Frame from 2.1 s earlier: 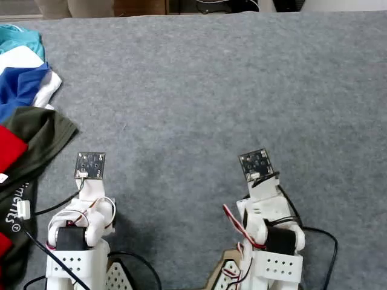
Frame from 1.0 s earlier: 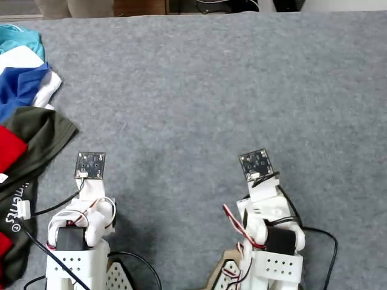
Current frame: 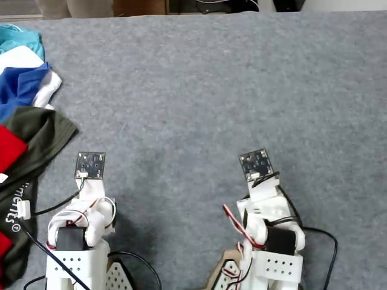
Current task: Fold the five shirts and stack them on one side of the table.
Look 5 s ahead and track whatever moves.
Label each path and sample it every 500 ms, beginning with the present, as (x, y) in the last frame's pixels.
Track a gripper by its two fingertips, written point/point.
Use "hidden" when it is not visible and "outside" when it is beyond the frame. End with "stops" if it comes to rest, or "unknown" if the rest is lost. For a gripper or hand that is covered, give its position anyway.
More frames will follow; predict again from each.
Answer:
left gripper: (102, 210)/(97, 210) (102, 210)/(97, 210) (102, 210)/(97, 210) (102, 210)/(97, 210) (102, 210)/(97, 210) (102, 210)/(97, 210) (102, 210)/(97, 210) (104, 210)/(99, 210) (68, 183)/(63, 185) outside outside
right gripper: (251, 206)/(256, 204) (251, 206)/(256, 204) (251, 206)/(256, 204) (251, 206)/(256, 204) (251, 206)/(256, 204) (251, 206)/(256, 204) (251, 206)/(256, 204) (251, 206)/(256, 204) (258, 180)/(264, 178) (266, 142)/(273, 140) (233, 123)/(240, 120)

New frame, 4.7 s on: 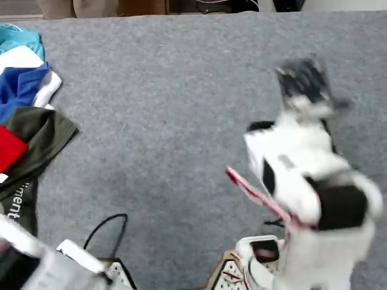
red shirt: (7, 169) (7, 169) (6, 163) (5, 156) (6, 155) (6, 157) (7, 161) (9, 162) (85, 164) (135, 178) (137, 196)
left gripper: outside outside outside outside outside outside outside outside (100, 127)/(94, 127) (109, 135)/(86, 128) (101, 157)/(61, 146)
right gripper: (265, 124)/(273, 123) (212, 121)/(218, 118) (205, 123)/(211, 120) (198, 125)/(204, 122) (198, 126)/(204, 123) (198, 126)/(204, 123) (198, 126)/(204, 123) (226, 118)/(232, 116) (295, 125)/(302, 123) (302, 145)/(317, 137) (247, 163)/(270, 145)

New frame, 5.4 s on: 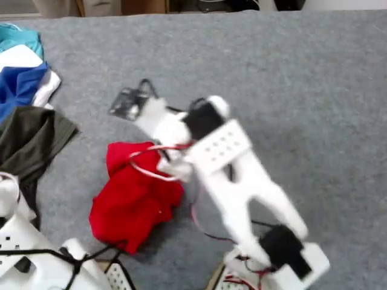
red shirt: (137, 196) (139, 194) (141, 192) (146, 187) (150, 182) (150, 183) (157, 178) (193, 155) (234, 145) (258, 147) (258, 147)
left gripper: (17, 204)/(1, 208) (17, 208)/(1, 211) (17, 211)/(1, 213) (56, 197)/(38, 197) (79, 187)/(61, 185) (18, 204)/(1, 207) (15, 210)/(1, 213) (54, 185)/(28, 190) (112, 161)/(74, 165) (143, 169)/(102, 166) (133, 174)/(94, 175)
right gripper: (175, 167)/(191, 145) (172, 161)/(184, 144) (169, 155)/(178, 143) (200, 141)/(210, 131) (216, 140)/(227, 128) (157, 183)/(164, 163) (175, 164)/(180, 158) (220, 129)/(224, 125) (270, 119)/(275, 116) (291, 130)/(301, 125) (255, 141)/(272, 131)

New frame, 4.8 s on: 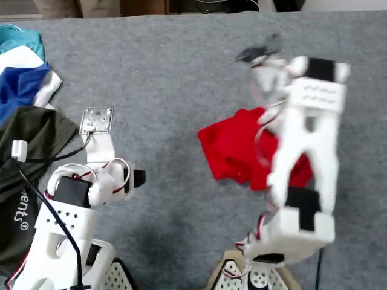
left gripper: (145, 177)/(105, 171) (114, 169)/(77, 181) (108, 168)/(72, 182) (108, 168)/(72, 182) (108, 168)/(72, 182) (108, 168)/(72, 183) (108, 170)/(72, 183) (108, 170)/(72, 183) (136, 164)/(97, 168) (185, 150)/(153, 147) (220, 144)/(198, 140)
right gripper: (269, 130)/(286, 122) (234, 157)/(252, 144) (229, 152)/(250, 140) (230, 148)/(254, 138) (225, 169)/(243, 157) (227, 165)/(240, 155) (224, 155)/(240, 145) (244, 150)/(261, 141) (303, 166)/(318, 161) (305, 167)/(323, 160) (290, 164)/(308, 153)

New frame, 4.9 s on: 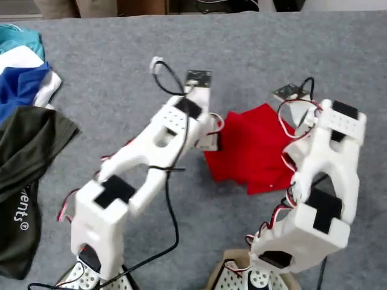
red shirt: (255, 149) (253, 149) (255, 142) stops
left gripper: (221, 145)/(195, 141) (215, 138)/(210, 137) (218, 118)/(213, 118) (215, 127)/(211, 127) (212, 131)/(208, 131) (208, 128)/(203, 127) (204, 124)/(199, 124) (196, 123)/(191, 123) (183, 127)/(178, 126) (171, 129)/(166, 128) (167, 127)/(162, 126)
right gripper: (289, 166)/(310, 153) (293, 158)/(299, 155) (307, 133)/(313, 130) (298, 143)/(313, 139) (293, 145)/(313, 141) (292, 138)/(312, 134) (292, 130)/(311, 127) (290, 126)/(309, 124) (285, 130)/(306, 129) (281, 136)/(303, 136) (279, 152)/(300, 154)

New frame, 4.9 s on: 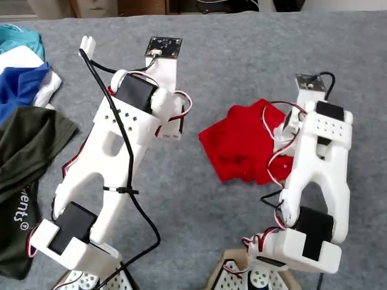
red shirt: (252, 143) (252, 143) (252, 143) (273, 126) (293, 109) (282, 108) (249, 113) (157, 117) (191, 135) (204, 140) (210, 142)
left gripper: (167, 127)/(162, 126) (167, 127)/(162, 126) (167, 127)/(162, 126) (166, 126)/(160, 125) (164, 125)/(158, 124) (148, 129)/(142, 128) (122, 129)/(116, 129) (61, 121)/(54, 125) (68, 126)/(61, 130) (96, 142)/(90, 143) (96, 149)/(89, 150)
right gripper: (279, 150)/(301, 152) (280, 157)/(299, 161) (289, 159)/(294, 161) (311, 112)/(317, 112) (332, 64)/(340, 63) (313, 49)/(322, 48) (261, 46)/(272, 43) (133, 45)/(148, 36) (259, 60)/(266, 57) (296, 107)/(302, 104) (313, 130)/(329, 121)

